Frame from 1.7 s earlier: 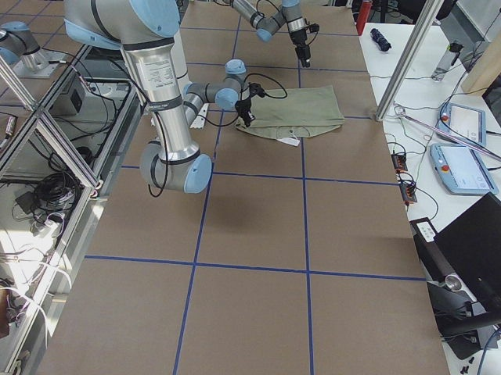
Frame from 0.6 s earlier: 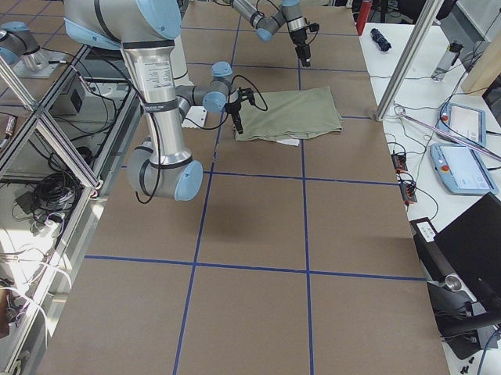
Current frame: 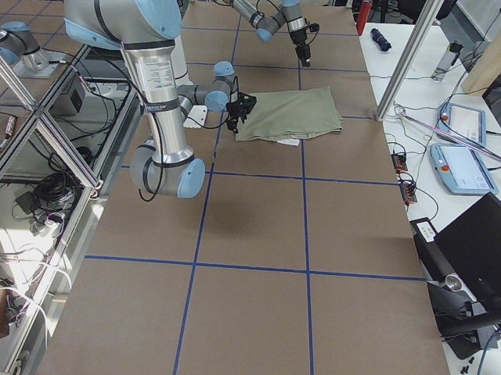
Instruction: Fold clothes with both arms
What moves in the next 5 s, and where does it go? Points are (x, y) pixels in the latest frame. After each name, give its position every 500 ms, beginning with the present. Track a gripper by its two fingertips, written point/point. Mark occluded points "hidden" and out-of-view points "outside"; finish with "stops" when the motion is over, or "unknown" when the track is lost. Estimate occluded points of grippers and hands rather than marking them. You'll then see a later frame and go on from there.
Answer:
robot's left gripper: (305, 68)/(308, 68) (304, 68)/(308, 68) (305, 68)/(308, 68) (305, 68)/(308, 68) (299, 67)/(302, 66) (272, 74)/(277, 73) (246, 85)/(252, 86) (234, 91)/(239, 94) (231, 93)/(236, 95) (230, 93)/(235, 95) (232, 92)/(232, 93)
robot's right gripper: (245, 120)/(237, 133) (247, 124)/(237, 136) (246, 125)/(238, 134) (241, 129)/(241, 130) (244, 122)/(243, 123) (237, 118)/(236, 119) (234, 118)/(233, 119) stops

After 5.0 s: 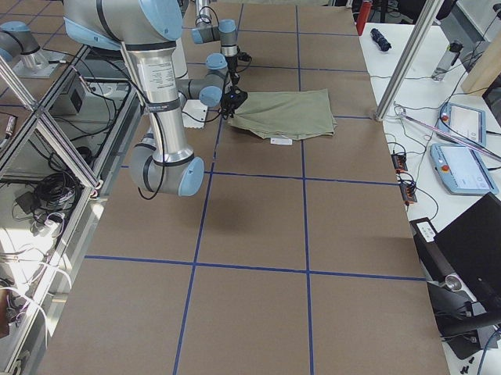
olive green shirt: (283, 114) (282, 114) (280, 113) (280, 112) (284, 112) (288, 112) (292, 111) stops
robot's left gripper: (232, 93)/(232, 93) (223, 78)/(223, 78) (237, 67)/(237, 67) (278, 68)/(278, 68) (297, 79)/(297, 79) (320, 79)/(322, 80) (323, 70)/(327, 71) (317, 55)/(320, 56) (315, 49)/(317, 50) stops
robot's right gripper: (233, 116)/(232, 117) (222, 109)/(221, 110) (233, 102)/(232, 103) (271, 102)/(270, 103) (296, 112)/(296, 113) (324, 115)/(320, 125) (333, 119)/(329, 133) (318, 116)/(315, 126) (298, 113)/(298, 113) (304, 121)/(304, 121) (329, 138)/(329, 138)

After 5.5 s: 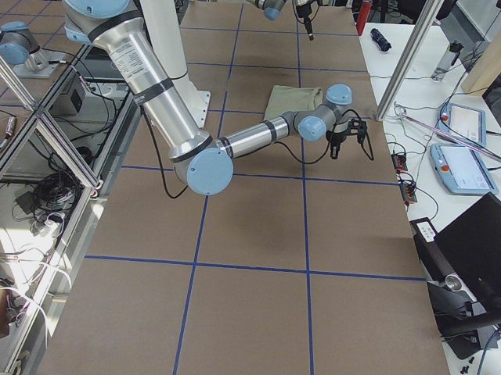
robot's left gripper: (311, 39)/(311, 41) (310, 13)/(308, 17) outside/(299, 1) outside outside outside/(287, 3) outside/(288, 1) outside stops
robot's right gripper: (334, 158)/(334, 158) (325, 185)/(327, 195) (310, 196)/(316, 219) (302, 202)/(307, 226) (297, 203)/(302, 226) (294, 205)/(298, 229) (294, 204)/(297, 228) (288, 208)/(289, 232) (285, 212)/(285, 238) (283, 214)/(283, 240) (282, 216)/(282, 241)

